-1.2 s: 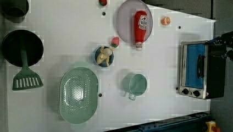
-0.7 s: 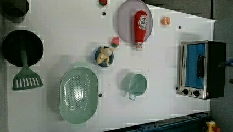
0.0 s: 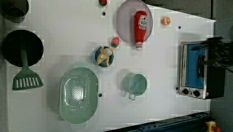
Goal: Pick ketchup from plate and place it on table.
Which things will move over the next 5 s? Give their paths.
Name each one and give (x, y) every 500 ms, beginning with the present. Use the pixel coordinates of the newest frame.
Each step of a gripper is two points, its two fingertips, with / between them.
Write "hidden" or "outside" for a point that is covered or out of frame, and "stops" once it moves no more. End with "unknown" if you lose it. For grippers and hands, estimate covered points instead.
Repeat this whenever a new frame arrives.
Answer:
red ketchup bottle: (140, 29) (140, 29) (140, 29) (140, 29) (140, 29) (140, 29) (141, 29) (151, 30) (182, 28) (206, 38) (193, 57)
black robot gripper: (190, 49)/(201, 63) (163, 48)/(176, 55) (154, 38)/(167, 43) (144, 37)/(155, 41) (139, 34)/(150, 38) (135, 31)/(146, 34) (135, 29)/(146, 32) (145, 30)/(156, 32) (177, 26)/(189, 31) (200, 35)/(212, 41) (187, 53)/(198, 60)

